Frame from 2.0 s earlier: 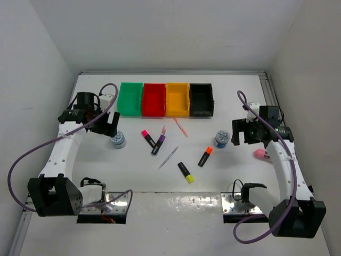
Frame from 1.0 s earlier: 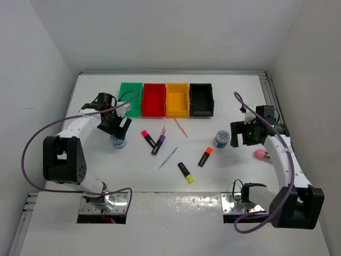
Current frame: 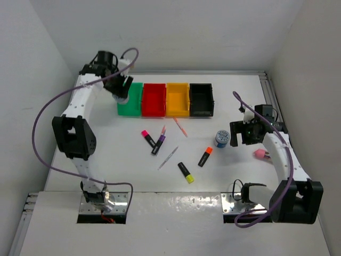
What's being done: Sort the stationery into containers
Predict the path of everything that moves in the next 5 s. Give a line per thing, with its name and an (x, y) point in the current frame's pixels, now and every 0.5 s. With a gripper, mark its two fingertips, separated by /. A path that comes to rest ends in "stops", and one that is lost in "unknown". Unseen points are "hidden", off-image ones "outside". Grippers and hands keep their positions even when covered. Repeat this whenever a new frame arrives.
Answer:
blue jar with patterned lid: (121, 96) (128, 97) (128, 96) (129, 94) stops
blue jar with patterned lid: (222, 139) (222, 139) (222, 139) (222, 139) (222, 139) (222, 139) (222, 139) (209, 122) (146, 135) (133, 146) (133, 146)
robot's left gripper: (117, 91)/(127, 97) (126, 92)/(135, 98) (125, 92)/(135, 97) (126, 91)/(136, 96) (123, 85)/(136, 91) (113, 65)/(129, 71) (106, 93)/(121, 97) (91, 98)/(106, 100) (73, 108)/(86, 107) (69, 118)/(83, 119) (92, 121)/(103, 128)
robot's right gripper: (231, 144)/(249, 141) (230, 145)/(249, 142) (230, 144)/(248, 142) (230, 144)/(248, 142) (230, 144)/(248, 142) (226, 136)/(243, 133) (216, 140)/(232, 134) (208, 129)/(218, 123) (137, 131)/(141, 120) (135, 153)/(137, 138) (173, 120)/(185, 106)

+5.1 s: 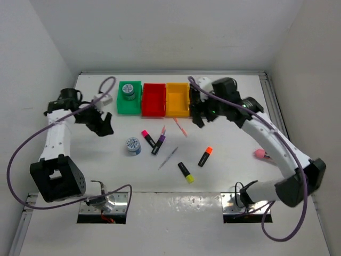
blue jar with patterned lid: (133, 146) (133, 146) (133, 146) (133, 146) (129, 125) (125, 97) (127, 100) (128, 98) (130, 99) (132, 100) (133, 101)
robot's left gripper: (105, 123)/(114, 132) (136, 133)/(141, 145) (133, 137)/(138, 149) (129, 139)/(135, 150) (126, 125)/(133, 135) (119, 89)/(128, 96) (122, 93)/(131, 99) (123, 96)/(133, 101) (126, 94)/(135, 100) (125, 87)/(138, 95) (115, 80)/(127, 88)
robot's right gripper: (193, 121)/(206, 110) (227, 142)/(243, 139) (228, 143)/(244, 140) (227, 145)/(242, 143) (227, 145)/(243, 143) (225, 142)/(240, 141) (224, 141)/(239, 140) (225, 141)/(240, 140) (224, 141)/(239, 140) (224, 141)/(239, 140) (235, 143)/(246, 140)

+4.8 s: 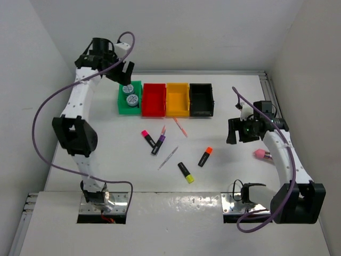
clear tube with pink cap: (269, 156) (269, 156) (269, 156) (263, 149) (249, 133) (230, 113) (212, 103) (204, 99) (203, 100) stops
robot's left gripper: (117, 75)/(131, 82) (120, 105)/(130, 113) (123, 105)/(133, 113) (122, 105)/(132, 113) (121, 105)/(132, 113) (120, 104)/(131, 112) (119, 107)/(131, 114) (119, 108)/(131, 114) (119, 108)/(131, 115) (128, 119)/(132, 129) (149, 129)/(149, 141)
robot's right gripper: (228, 141)/(242, 139) (254, 152)/(268, 144) (264, 157)/(274, 145) (265, 162)/(271, 154) (253, 148)/(257, 144) (215, 98)/(221, 95) (202, 98)/(207, 95) (201, 96)/(206, 93) (197, 93)/(209, 87) (212, 106)/(219, 104) (220, 134)/(228, 134)

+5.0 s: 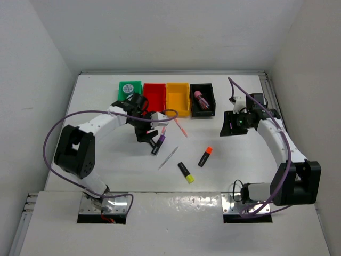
pink-capped highlighter: (149, 139) (149, 139) (148, 139) (147, 136) (149, 109) (154, 99) (156, 102) hidden (157, 103) stops
robot's left gripper: (149, 129)/(150, 141) (142, 137)/(152, 142) (145, 139)/(156, 141) (144, 137)/(149, 138) (144, 119)/(149, 120) (155, 90)/(160, 91) (152, 96)/(159, 97) (142, 100)/(153, 102) (155, 141)/(164, 146) (153, 142)/(159, 145) (153, 141)/(157, 144)
robot's right gripper: (220, 135)/(228, 134) (220, 137)/(228, 136) (222, 137)/(230, 137) (222, 138)/(230, 138) (220, 138)/(228, 138) (218, 138)/(227, 138) (218, 137)/(226, 137) (214, 145)/(226, 147) (209, 154)/(221, 158) (202, 154)/(214, 157) (200, 155)/(209, 157)

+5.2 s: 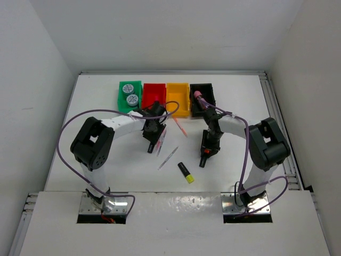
purple-capped highlighter: (153, 143) (150, 143) (149, 142) (150, 134) (156, 109) (153, 98) (149, 99) stops
orange-capped highlighter: (205, 157) (205, 156) (207, 151) (209, 145) (213, 142) (214, 140) (204, 118) (183, 96) (162, 96) (154, 97) (153, 102)
robot's left gripper: (152, 141)/(156, 143) (148, 140)/(153, 143) (147, 140)/(152, 142) (147, 140)/(150, 142) (160, 90)/(164, 91) (148, 99)/(152, 99) (142, 92)/(153, 93) (105, 75)/(120, 73) (98, 107)/(113, 105) (97, 108)/(112, 105) (98, 111)/(112, 108)
robot's right gripper: (202, 156)/(208, 157) (203, 156)/(207, 157) (206, 149)/(210, 149) (207, 143)/(212, 143) (211, 140)/(215, 140) (212, 140)/(217, 140) (207, 118)/(211, 118) (173, 88)/(177, 88) (159, 93)/(163, 92) (152, 92)/(156, 92) (148, 98)/(159, 97)

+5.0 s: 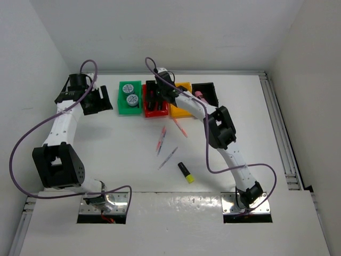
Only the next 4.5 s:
yellow-capped highlighter: (186, 173) (186, 173) (186, 173) (186, 173) (187, 172) (184, 168) (178, 164) (172, 159) (171, 158) (170, 157)
robot's left gripper: (98, 111)/(112, 108) (103, 104)/(115, 102) (99, 108)/(113, 107) (97, 108)/(111, 107) (97, 109)/(111, 109) (104, 109)/(116, 113) (138, 122)/(141, 132) (156, 139)/(154, 147) (160, 141)/(155, 156) (166, 142)/(161, 154)
robot's right gripper: (147, 97)/(159, 96) (149, 88)/(157, 86) (202, 173)/(212, 166) (191, 171)/(201, 161) (185, 173)/(196, 167) (187, 169)/(190, 166) (172, 144)/(174, 142) (169, 159)/(170, 158) (169, 158)/(170, 157) (166, 156)/(168, 156)

